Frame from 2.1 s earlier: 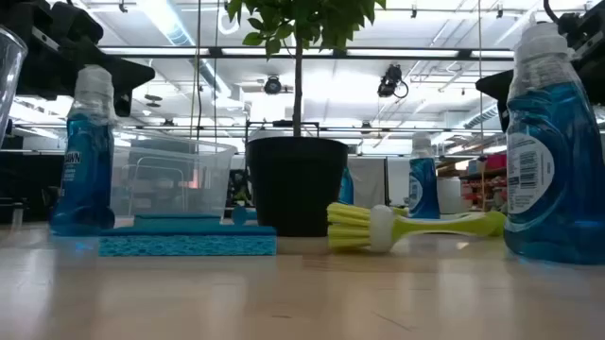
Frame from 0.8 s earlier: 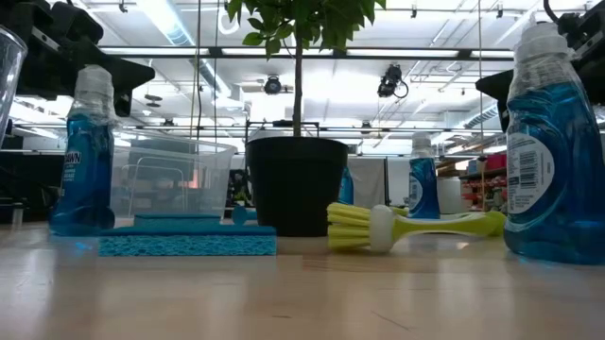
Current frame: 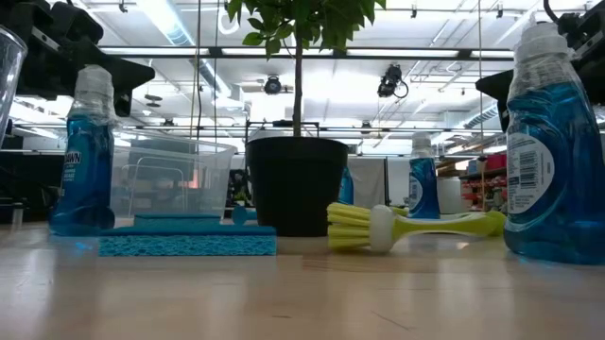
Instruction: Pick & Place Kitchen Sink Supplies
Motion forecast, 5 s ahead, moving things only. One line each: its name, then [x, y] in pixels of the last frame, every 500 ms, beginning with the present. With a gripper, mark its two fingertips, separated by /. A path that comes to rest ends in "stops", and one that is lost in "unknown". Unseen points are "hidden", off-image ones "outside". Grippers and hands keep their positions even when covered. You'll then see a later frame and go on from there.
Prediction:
robot's left gripper: [154, 77]/[153, 76] [154, 77]/[153, 76] [154, 77]/[153, 75] [157, 77]/[157, 76] [156, 36]/[155, 34] [157, 24]/[156, 22] outside outside outside outside outside
robot's right gripper: [478, 86]/[478, 87] [478, 86]/[478, 87] [478, 86]/[478, 87] [471, 89]/[470, 89] [470, 86]/[470, 86] [475, 33]/[475, 34] outside outside outside outside outside

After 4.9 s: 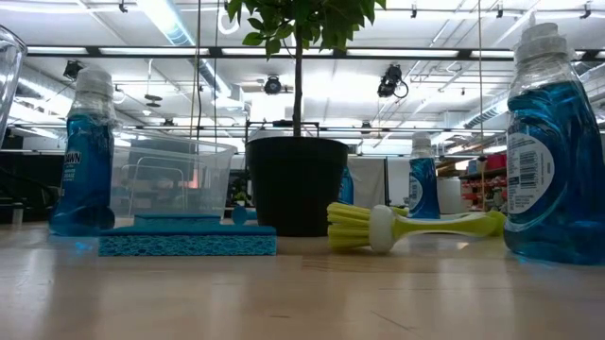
robot's left gripper: outside outside outside outside outside outside [165, 21]/outside [142, 29]/outside [98, 14]/outside [97, 39]/[44, 3] [123, 59]/[80, 37]

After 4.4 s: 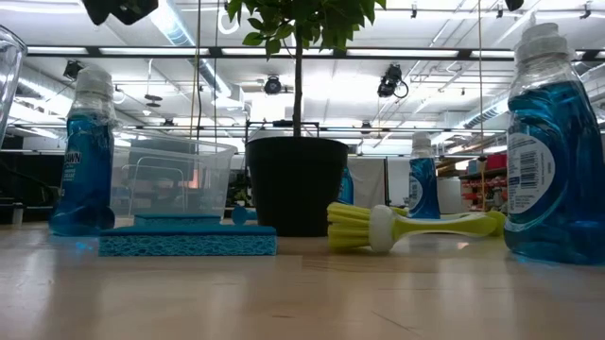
blue dish soap bottle: [86, 156] [86, 156] [86, 156] [86, 156] [86, 156] [86, 156] [86, 156] [86, 156] [86, 156] [88, 146] [95, 98]
robot's left gripper: [96, 28]/outside [117, 56]/[72, 32] [125, 62]/[83, 42] [117, 79]/[75, 60] [89, 62]/[50, 39] [88, 59]/[56, 33] [107, 76]/[71, 51] [116, 81]/[79, 59] [117, 99]/[77, 80] [113, 102]/[79, 86] [108, 97]/[84, 85]

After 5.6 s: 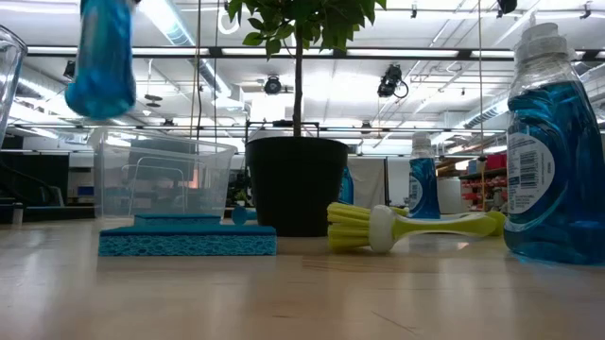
robot's right gripper: outside outside outside/[438, 2] [430, 3]/[432, 9] [426, 7]/[427, 13] [424, 3]/[425, 9] [423, 2]/[425, 8] [421, 3]/[423, 9] [416, 8]/[418, 14] stops

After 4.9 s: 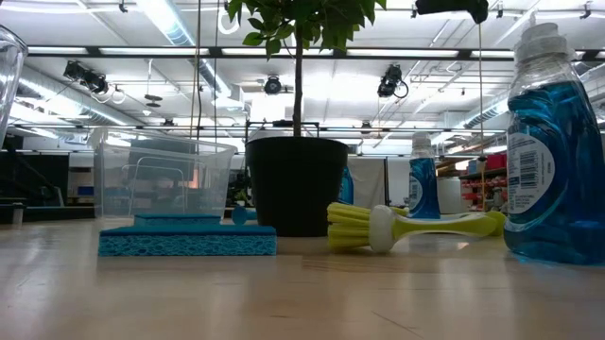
robot's left gripper: outside outside outside outside outside [154, 38]/[148, 22] [148, 58]/[145, 43] [170, 42]/[172, 29] [177, 47]/[181, 36] [177, 48]/[181, 38] [181, 44]/[185, 34]
robot's right gripper: [416, 7]/[418, 13] [416, 4]/[417, 10] [428, 17]/[428, 24] [435, 30]/[435, 35] [435, 30]/[435, 36] [435, 29]/[435, 35] [435, 32]/[436, 37] [436, 48]/[442, 56] [430, 71]/[439, 79] [435, 77]/[440, 83] [429, 76]/[434, 79]

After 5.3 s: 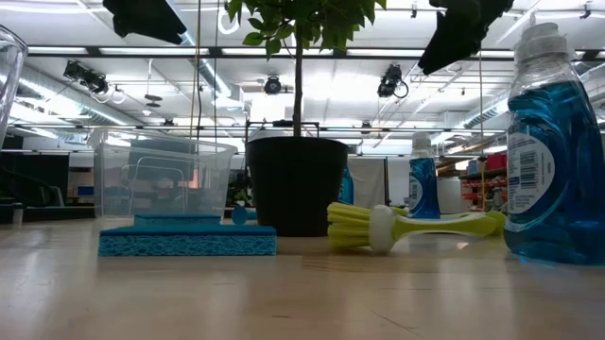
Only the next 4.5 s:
robot's right gripper: [420, 67]/[425, 73] [417, 73]/[425, 80] [416, 97]/[423, 101] [423, 115]/[425, 119] [422, 133]/[421, 137] [418, 143]/[417, 146] stops

